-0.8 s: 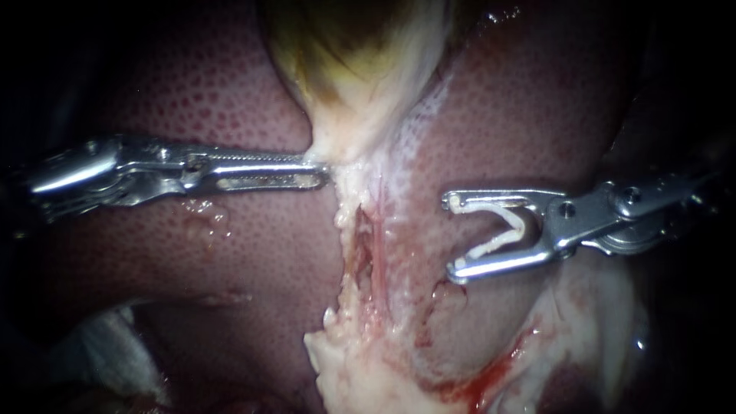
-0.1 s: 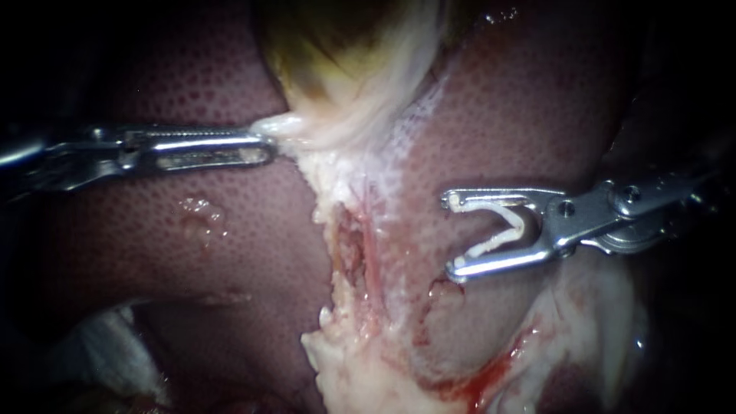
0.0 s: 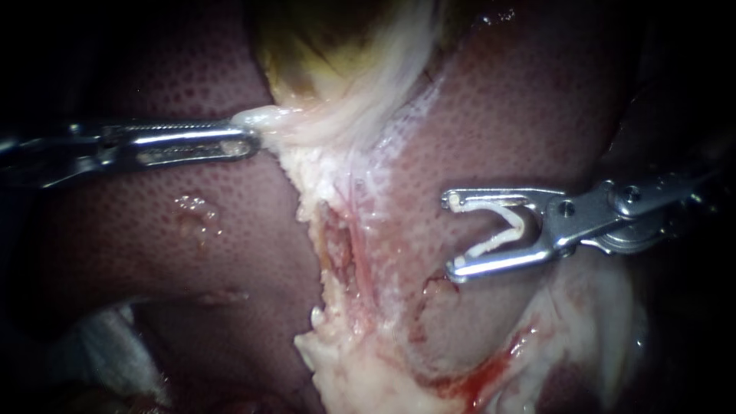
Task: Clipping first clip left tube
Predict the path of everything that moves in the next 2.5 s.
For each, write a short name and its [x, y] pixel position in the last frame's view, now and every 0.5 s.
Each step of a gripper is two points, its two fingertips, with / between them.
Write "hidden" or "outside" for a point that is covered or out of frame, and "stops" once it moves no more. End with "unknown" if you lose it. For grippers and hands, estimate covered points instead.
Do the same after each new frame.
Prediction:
white surgical clip: [491, 231] [479, 233] [393, 257] [348, 267] [325, 280] [313, 289]
left gripper: [259, 144]/[253, 129] [241, 144]/[235, 129] [240, 147]/[233, 132] [242, 149]/[235, 134] stops
right gripper: [444, 200]/[449, 273] [431, 203]/[436, 274] [354, 230]/[354, 293] [315, 242]/[312, 299] [291, 259]/[291, 312] [277, 270]/[278, 322]

